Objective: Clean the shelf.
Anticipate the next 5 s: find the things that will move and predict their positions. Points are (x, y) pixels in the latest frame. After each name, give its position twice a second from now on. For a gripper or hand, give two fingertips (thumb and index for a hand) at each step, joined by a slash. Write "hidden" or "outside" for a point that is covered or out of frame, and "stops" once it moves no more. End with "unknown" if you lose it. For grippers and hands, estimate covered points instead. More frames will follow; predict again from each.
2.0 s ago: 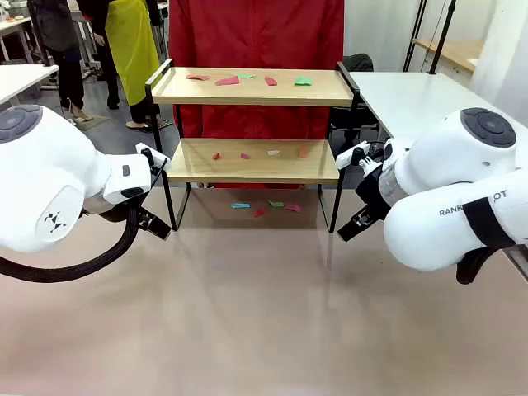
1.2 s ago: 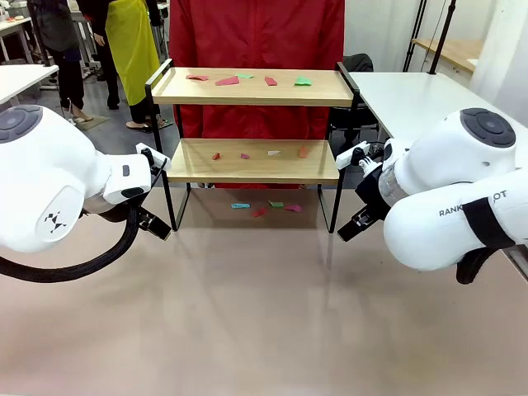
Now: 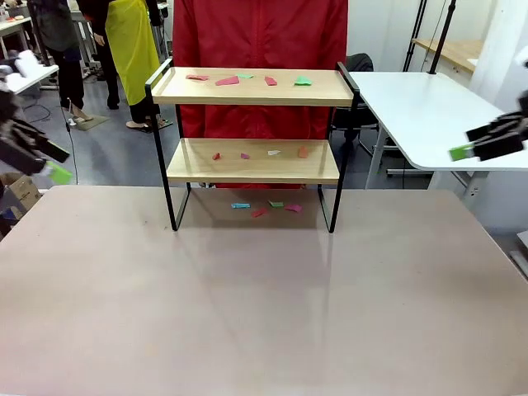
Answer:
turquoise microfiber duster: hidden hidden hidden hidden hidden hidden hidden hidden hidden (177, 155) (167, 140)
left gripper: (69, 180)/(68, 157) (42, 182)/(48, 160) (29, 183)/(38, 163) (17, 176)/(26, 156) (0, 163)/(10, 144) (0, 158)/(6, 139) outside outside outside outside outside
right gripper: (450, 155)/(464, 136) (480, 174)/(491, 155) (495, 182)/(506, 164) (506, 172)/(513, 154) (521, 154)/(522, 136) (521, 158)/(521, 140) (520, 154)/(518, 135) stops
human hand: outside outside outside outside outside outside outside outside outside (166, 163)/(172, 172) (155, 145)/(162, 157)

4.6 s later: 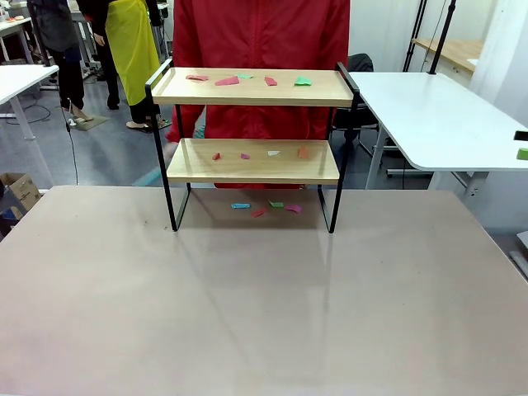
turquoise microfiber duster: (177, 155) (164, 136) (152, 117) (142, 102) (142, 101) (139, 101) stops
left gripper: outside outside outside outside outside outside (39, 49)/(19, 45) (71, 79)/(44, 72) (83, 92)/(54, 85) (102, 102)/(74, 97) (114, 114)/(88, 108)
human hand: (166, 163)/(172, 172) (153, 140)/(160, 153) (140, 117)/(147, 134) (130, 99)/(137, 119) (129, 102)/(137, 121) (125, 103)/(133, 122) (123, 103)/(132, 122) stops

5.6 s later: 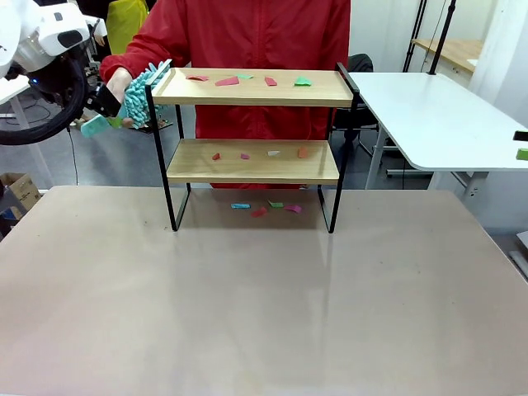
turquoise microfiber duster: (135, 101) (133, 101) (131, 102) (130, 105) (130, 107) (102, 111) (56, 118) (41, 160) (46, 221) (49, 245) (50, 246)
left gripper: (119, 125)/(94, 116) (110, 130)/(98, 122) (105, 129)/(97, 122) (104, 129)/(96, 122) (104, 130)/(97, 122) outside outside outside outside outside outside
human hand: (118, 103)/(126, 123) (115, 105)/(123, 124) (113, 100)/(121, 124) (137, 137)/(146, 151) outside outside outside outside outside outside outside

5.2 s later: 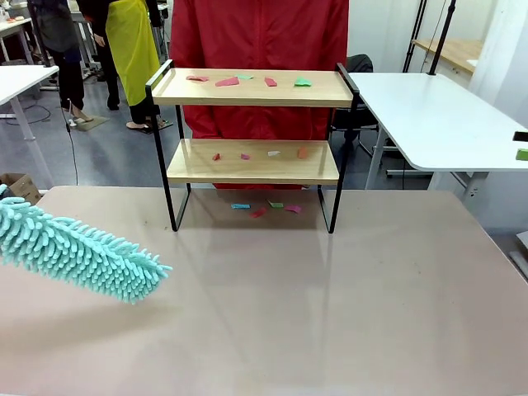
turquoise microfiber duster: (51, 246) (51, 246) (51, 246) (51, 246) (56, 249) (95, 255) (172, 257) (207, 261) (221, 261) (243, 254) (269, 249)
left gripper: outside outside outside outside outside outside (89, 261)/(86, 250) (106, 267)/(102, 257) (140, 274)/(135, 265) (183, 276)/(175, 268) (232, 277)/(222, 271)

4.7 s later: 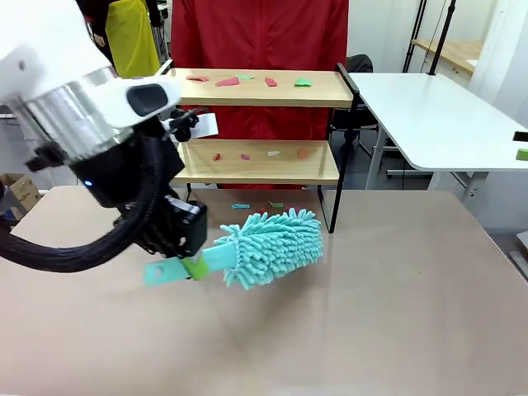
turquoise microfiber duster: (252, 252) (281, 247) (299, 236) (303, 225) (305, 213) (307, 208) (307, 210) (306, 212) (294, 212) (275, 213) (247, 215)
left gripper: (200, 277)/(191, 270) (253, 277)/(243, 271) (293, 273)/(284, 270) (308, 265)/(299, 263) (316, 252)/(306, 251) (322, 248)/(313, 247) (322, 253)/(313, 253) (321, 257)/(312, 257) (307, 258)/(298, 258) (283, 260)/(274, 260) (250, 264)/(241, 264)

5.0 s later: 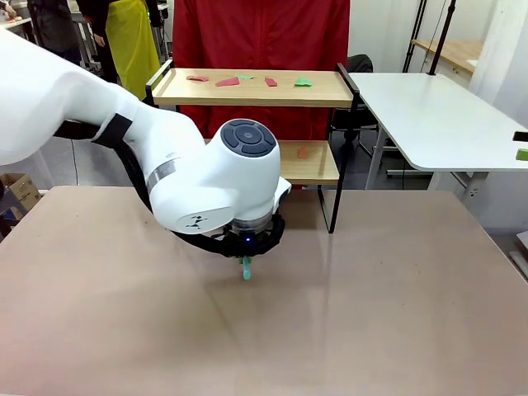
turquoise microfiber duster: (247, 215) (219, 215) (200, 215) (202, 214) (207, 209) (211, 205) (223, 210) (242, 212) (243, 218) (214, 225) (173, 230)
left gripper: (250, 264)/(241, 264) (215, 264)/(206, 264) (189, 263)/(179, 262) (187, 261)/(178, 260) (193, 255)/(184, 254) (196, 247)/(188, 244) (206, 243)/(199, 237) (212, 240)/(206, 233) (189, 242)/(185, 234) (141, 239)/(138, 230) (84, 228)/(82, 220)

